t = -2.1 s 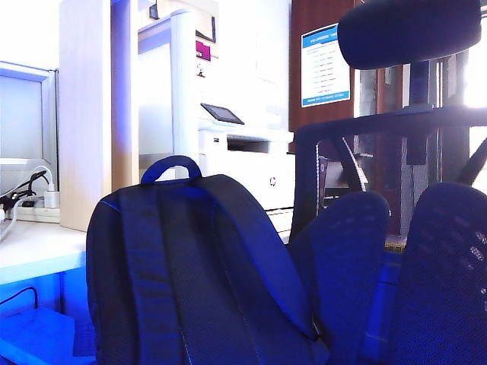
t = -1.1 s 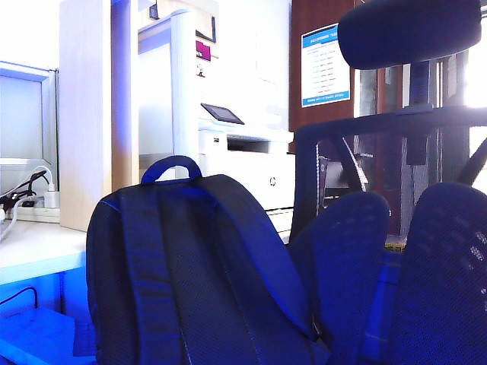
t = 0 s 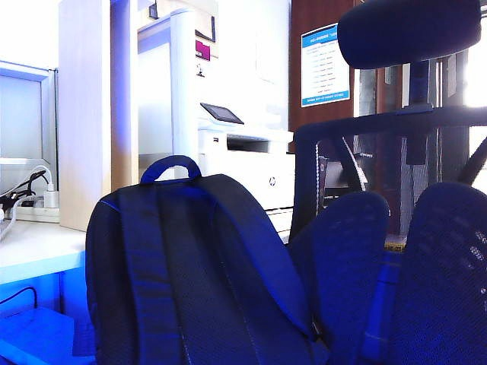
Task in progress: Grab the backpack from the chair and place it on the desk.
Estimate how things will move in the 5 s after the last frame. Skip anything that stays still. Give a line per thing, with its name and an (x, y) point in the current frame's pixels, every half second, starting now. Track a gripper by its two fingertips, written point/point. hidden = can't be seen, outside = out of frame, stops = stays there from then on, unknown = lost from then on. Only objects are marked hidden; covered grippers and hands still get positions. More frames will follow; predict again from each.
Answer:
dark backpack: (199, 278) (199, 278) (199, 278) (199, 278) (199, 278) (202, 279) (203, 274) (197, 258) (152, 218) (100, 168) (60, 129)
left gripper: outside (93, 63)/(50, 102) (113, 98)/(71, 131) (135, 161)/(90, 189) (154, 200)/(116, 225) (157, 215)/(136, 232) (165, 183)/(155, 188) (163, 124)/(157, 127) (156, 99)/(151, 102) outside outside
right gripper: outside outside (435, 12)/(479, 52) (397, 20)/(442, 63) (382, 45)/(426, 89) (372, 54)/(414, 98) (357, 58)/(396, 109) (353, 49)/(389, 104) (349, 43)/(371, 83) (347, 53)/(349, 58) (322, 32)/(323, 36)

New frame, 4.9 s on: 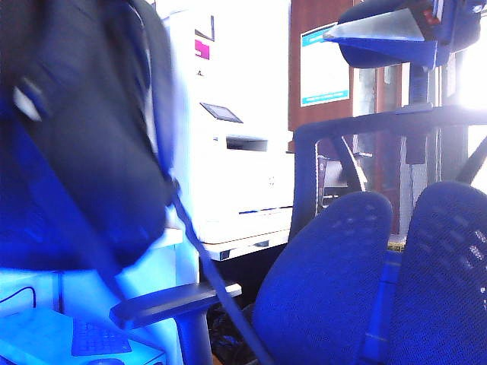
dark backpack: (72, 133) (19, 114) (9, 137) (8, 148) (7, 157) (7, 162) (4, 171) stops
right gripper: (323, 34)/(323, 38) (319, 26)/(320, 30) (322, 34)/(323, 38) (322, 34)/(323, 38) (322, 36)/(323, 40) (322, 37)/(323, 41) (323, 38)/(324, 42) (325, 30)/(326, 34) (352, 27)/(353, 31) (399, 8)/(401, 12) outside

